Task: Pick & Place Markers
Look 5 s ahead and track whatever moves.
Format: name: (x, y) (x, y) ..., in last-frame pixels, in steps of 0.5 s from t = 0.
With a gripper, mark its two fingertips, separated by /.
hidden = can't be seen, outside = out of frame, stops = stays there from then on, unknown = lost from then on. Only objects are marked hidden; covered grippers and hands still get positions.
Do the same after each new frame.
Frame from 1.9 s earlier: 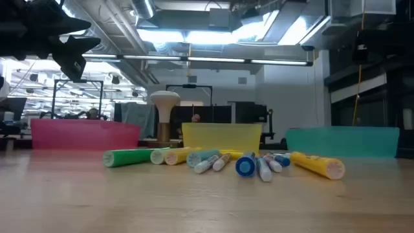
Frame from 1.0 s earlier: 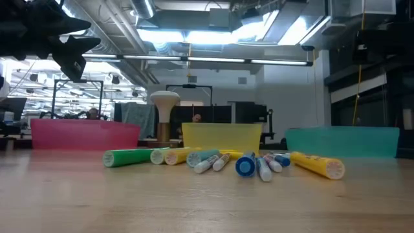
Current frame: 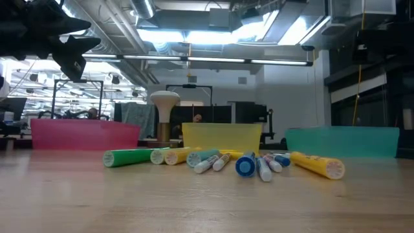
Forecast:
robot's right gripper: (392, 34)/(364, 39) (392, 34)/(364, 39) (394, 28)/(365, 39) outside outside outside outside outside outside outside outside

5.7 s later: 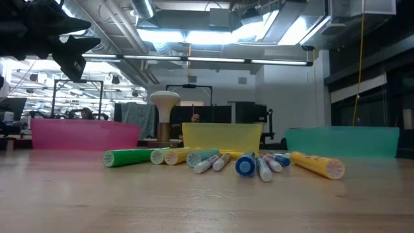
thin white marker with dark end: (296, 156) (296, 156) (296, 156) (296, 156) (296, 156) (296, 156) (297, 156) (299, 157) (303, 157) stops
robot's right gripper: outside (269, 32)/(271, 42) (277, 79)/(283, 85) (289, 122)/(296, 123) (287, 142)/(296, 141) (289, 152)/(299, 150) (284, 157)/(295, 155) (286, 161)/(296, 159) (287, 161)/(290, 160) stops

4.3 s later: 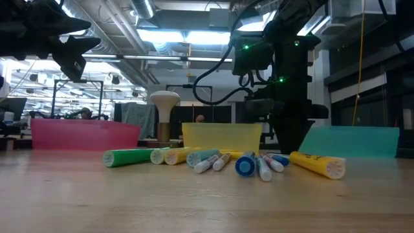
thin white marker with dark end: (306, 157) (306, 157) (306, 157) (307, 157) (308, 155) (306, 141) (285, 118) (257, 98) (238, 94) (234, 109) hidden
robot's right gripper: (288, 161)/(291, 161) (288, 161)/(290, 161) (288, 161)/(290, 161) (288, 159)/(290, 159) (290, 158)/(292, 158) (287, 142)/(289, 142) (273, 120)/(275, 120) (243, 94)/(245, 95) (228, 85)/(230, 86) (223, 102)/(225, 103) (221, 108)/(225, 109)

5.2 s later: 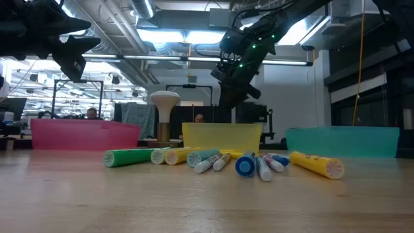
robot's right gripper: (221, 108)/(226, 110) (214, 89)/(220, 92) (244, 92)/(253, 97) (283, 96)/(294, 98) (292, 119)/(302, 119) (300, 145)/(311, 141) (280, 146)/(293, 145) (289, 156)/(302, 153) (293, 164)/(306, 162) (296, 165)/(309, 162) (305, 165)/(317, 161)

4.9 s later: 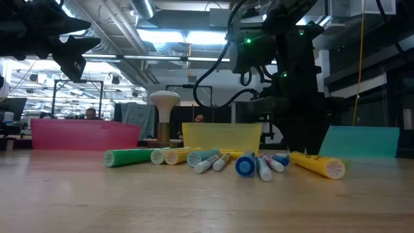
lime green highlighter: (322, 161) (325, 161) (322, 161) (319, 161) hidden hidden hidden hidden (318, 161) (316, 157) (311, 148)
robot's right gripper: (303, 165)/(315, 161) (308, 164)/(319, 160) (303, 165)/(315, 162) (293, 161)/(301, 160) (287, 160)/(296, 159) (293, 167)/(302, 166) (292, 168)/(294, 168) (292, 169)/(294, 169) (291, 166)/(294, 166) (291, 158)/(293, 158) (281, 145)/(283, 145)

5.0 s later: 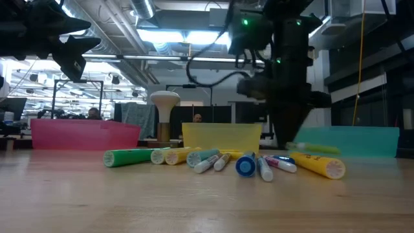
lime green highlighter: (311, 148) (254, 111) (235, 97) (235, 100) hidden hidden hidden hidden hidden hidden hidden
robot's right gripper: (281, 145)/(283, 145) (236, 106)/(238, 107) (224, 91)/(225, 92) (222, 91)/(228, 94) (216, 88)/(224, 92) (234, 84)/(235, 89) (262, 74)/(245, 78) (262, 83)/(242, 85) (257, 102)/(237, 102) (271, 127)/(250, 127) (265, 126)/(246, 126)

